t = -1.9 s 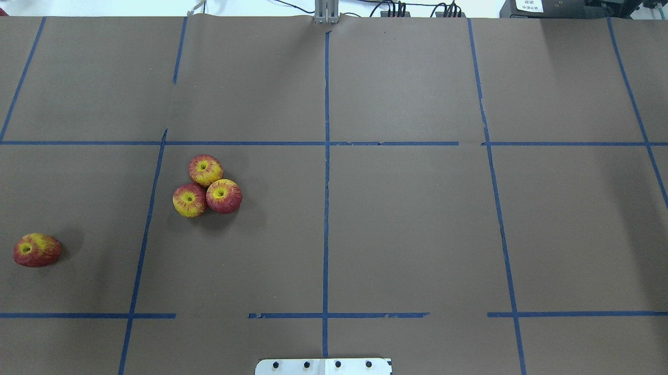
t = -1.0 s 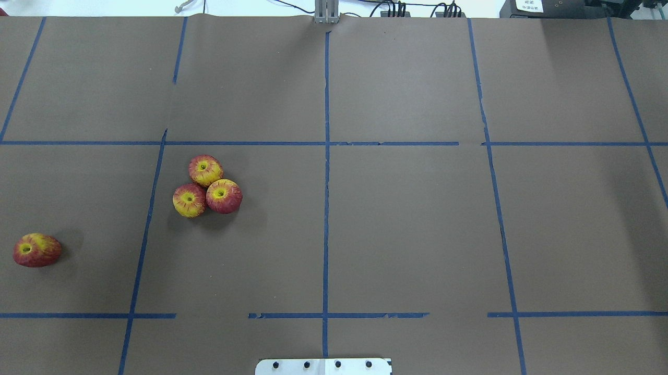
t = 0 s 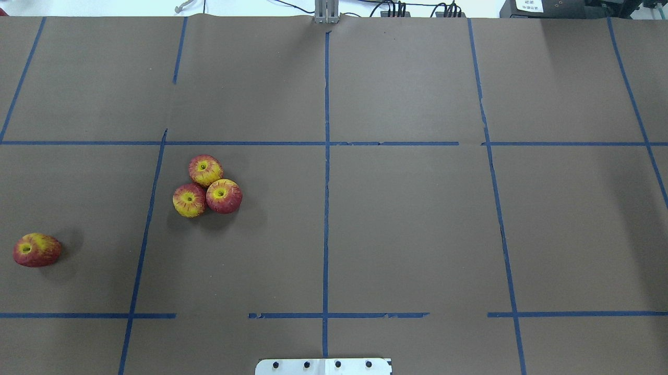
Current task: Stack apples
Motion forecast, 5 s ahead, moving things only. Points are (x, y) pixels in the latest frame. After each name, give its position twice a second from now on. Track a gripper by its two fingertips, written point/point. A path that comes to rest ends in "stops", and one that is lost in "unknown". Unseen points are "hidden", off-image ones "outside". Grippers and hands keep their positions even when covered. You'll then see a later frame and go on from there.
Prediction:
red-yellow apple: (38, 250) (38, 250) (38, 250) (38, 250) (38, 250) (38, 250) (38, 250) (38, 250) (46, 245) (115, 204) (170, 176)
robot's left gripper: outside outside/(36, 220) (18, 240)/(59, 235) (7, 243)/(50, 239) (5, 249)/(47, 245) (18, 246)/(60, 242) (22, 251)/(61, 248) (23, 256)/(59, 253) (50, 242)/(82, 239) (125, 199)/(159, 190) (159, 181)/(193, 172)

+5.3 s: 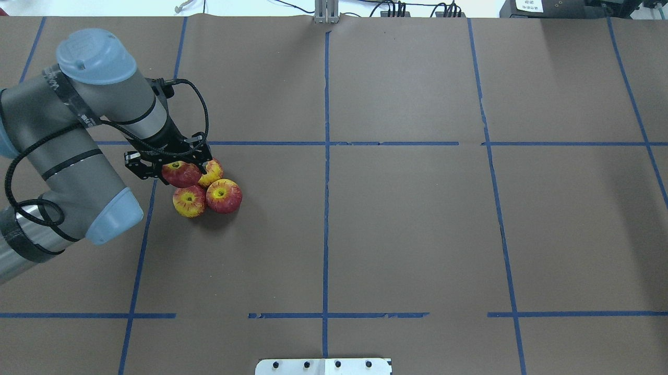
red-yellow apple: (182, 173) (192, 182) stops
robot's left gripper: (169, 181)/(203, 173) (182, 191)/(214, 183) (184, 195)/(215, 187) (183, 189)/(215, 182) (183, 189)/(215, 182) (177, 188)/(217, 179) (162, 175)/(205, 165) (93, 137)/(139, 132) outside/(13, 119) outside outside

